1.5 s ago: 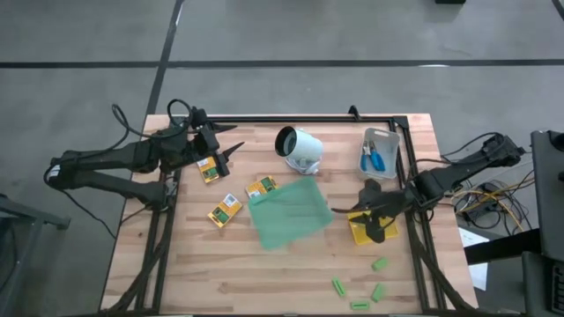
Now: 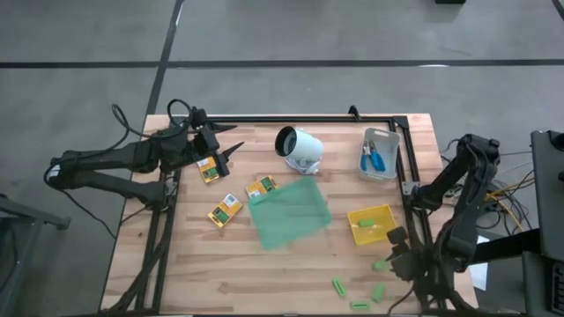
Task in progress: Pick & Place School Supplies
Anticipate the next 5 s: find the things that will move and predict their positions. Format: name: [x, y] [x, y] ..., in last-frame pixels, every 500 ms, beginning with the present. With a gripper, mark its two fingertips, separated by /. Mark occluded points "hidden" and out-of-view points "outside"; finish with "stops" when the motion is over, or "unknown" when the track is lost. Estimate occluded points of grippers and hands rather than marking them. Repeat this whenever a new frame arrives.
green eraser: [381, 264] [381, 264] [381, 264] [381, 264] [381, 264] [380, 265] [380, 266] [383, 268] [382, 242] [376, 229] [373, 228]
robot's right gripper: [390, 269]/[386, 261] [382, 274]/[379, 266] [384, 275]/[380, 267] [382, 270]/[378, 262] [382, 270]/[378, 262] [381, 269]/[377, 262] [380, 269]/[378, 264] [381, 276]/[379, 271] [382, 243]/[381, 238] [376, 232]/[375, 227] [371, 232]/[371, 227]

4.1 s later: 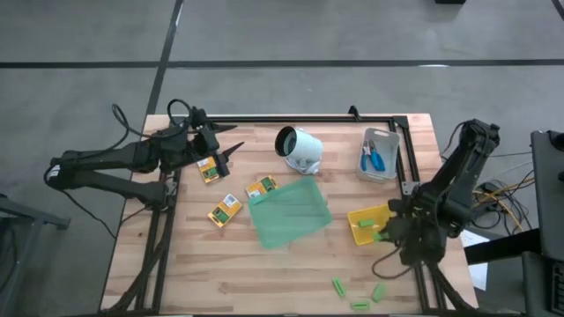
robot's right gripper: [380, 239]/[379, 234] [374, 232]/[374, 227] [371, 233]/[371, 228] [374, 237]/[374, 232] [373, 239]/[373, 232] [368, 233]/[368, 226] [370, 241]/[367, 233] [380, 272]/[375, 264] [386, 297]/[378, 290] [384, 304]/[376, 296] [381, 300]/[374, 293]

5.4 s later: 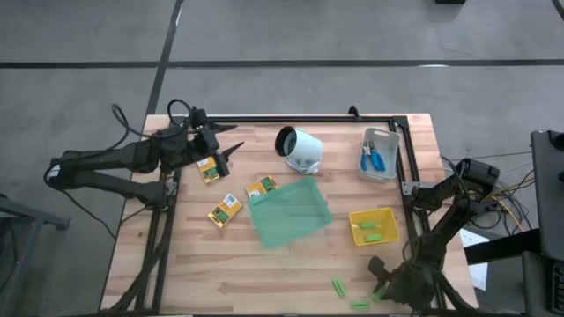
green eraser: [378, 292] [379, 294] [381, 287] [381, 269] [378, 240] [375, 219] [370, 228] stops
robot's right gripper: [380, 299]/[374, 293] [379, 297]/[375, 294] [380, 297]/[376, 293] [386, 270]/[383, 265] [381, 234]/[380, 229] [372, 220]/[372, 216] [368, 231]/[368, 227] [368, 232]/[368, 226] [368, 234]/[368, 226] [362, 231]/[362, 223] [369, 253]/[366, 244]

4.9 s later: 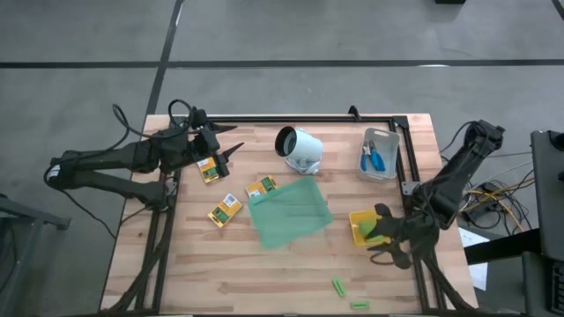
green eraser: [360, 306] [360, 306] [360, 306] [360, 306] [360, 306] [360, 306] [360, 305] [363, 299] [367, 292] [371, 283] [380, 256]
robot's right gripper: [368, 249]/[365, 241] [373, 272]/[369, 262] [369, 290]/[365, 280] [362, 306]/[359, 296] [362, 311]/[359, 301] [361, 309]/[358, 300] [361, 307]/[359, 301] [361, 307]/[360, 301] [364, 304]/[362, 298] [371, 287]/[369, 280] [382, 257]/[381, 251]

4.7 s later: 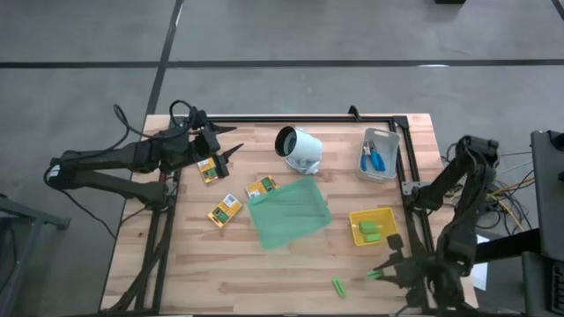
green eraser: [375, 274] [383, 244] [379, 226] [376, 225] [375, 225] [375, 227] stops
robot's right gripper: [376, 277]/[374, 271] [384, 247]/[383, 241] [379, 229]/[380, 224] [377, 227]/[378, 223] [375, 229]/[376, 224] [374, 230]/[376, 224] [374, 233]/[374, 227] [375, 241]/[374, 234] [378, 258]/[376, 249] [367, 273]/[366, 264] [347, 288]/[350, 280]

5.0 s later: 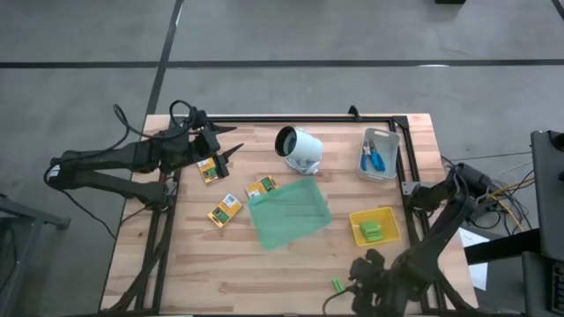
green eraser: [338, 287] [338, 287] [338, 287] [338, 287] [338, 287] hidden hidden hidden [361, 250] [380, 235] [384, 228]
robot's right gripper: [347, 288]/[350, 280] [342, 293]/[347, 286] [339, 295]/[344, 288] [336, 290]/[342, 283] [337, 289]/[342, 283] [338, 288]/[341, 284] [338, 289]/[340, 285] [341, 272]/[343, 267] [362, 250]/[363, 244] [379, 239]/[380, 234] [379, 227]/[380, 223]

